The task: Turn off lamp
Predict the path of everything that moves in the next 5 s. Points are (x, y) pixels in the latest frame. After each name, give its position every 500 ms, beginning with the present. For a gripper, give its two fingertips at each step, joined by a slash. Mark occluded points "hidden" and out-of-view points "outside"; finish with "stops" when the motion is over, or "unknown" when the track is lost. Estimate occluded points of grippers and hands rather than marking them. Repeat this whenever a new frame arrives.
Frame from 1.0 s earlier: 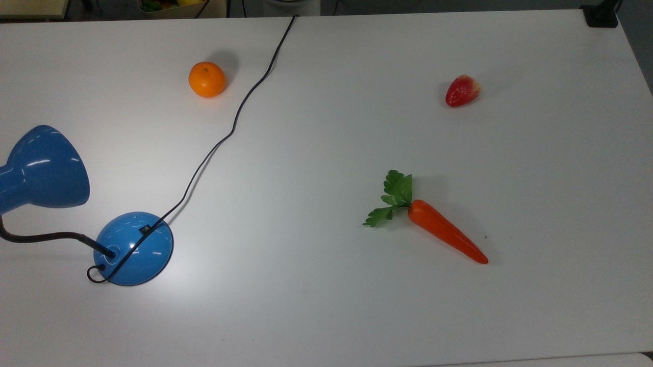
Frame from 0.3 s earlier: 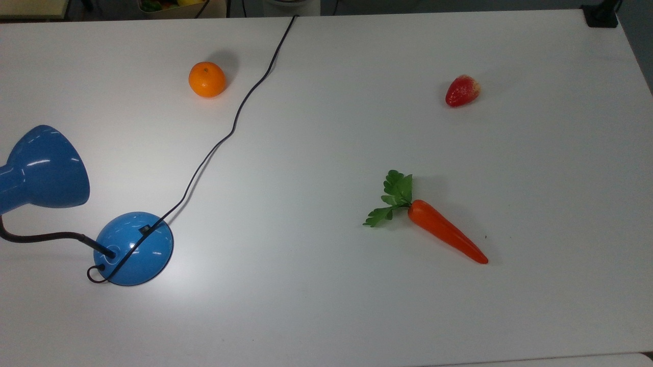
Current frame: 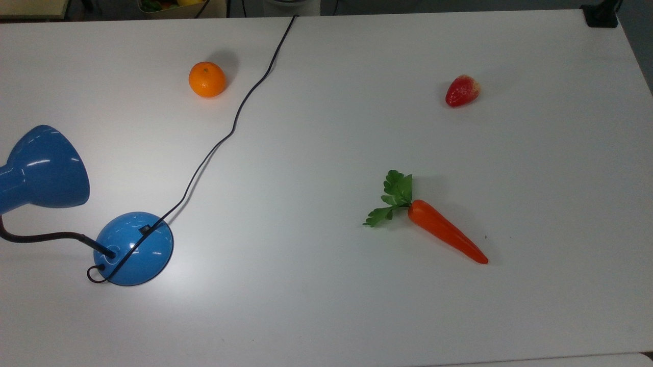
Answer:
gripper: outside (159, 4)/(168, 4) (144, 51)/(149, 52) (138, 121)/(143, 122) (136, 157)/(140, 159) (145, 187)/(149, 189) (143, 205)/(147, 207) (142, 217)/(146, 219) (143, 224)/(147, 227) stops

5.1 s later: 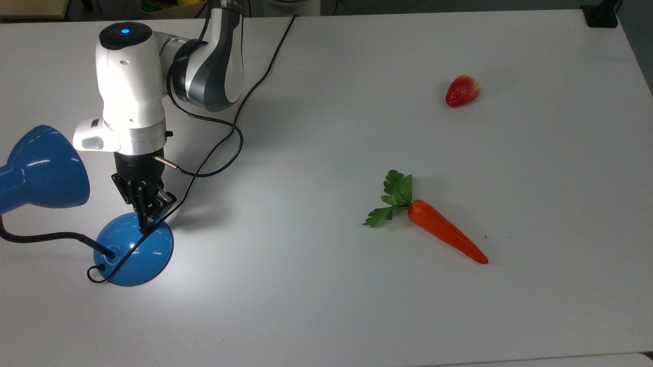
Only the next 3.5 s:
gripper: (147, 226)/(151, 229) (149, 226)/(153, 229) (152, 227)/(156, 229) (158, 211)/(162, 214) (168, 150)/(175, 153) (173, 84)/(194, 87) (167, 52)/(217, 55) (168, 13)/(220, 14)

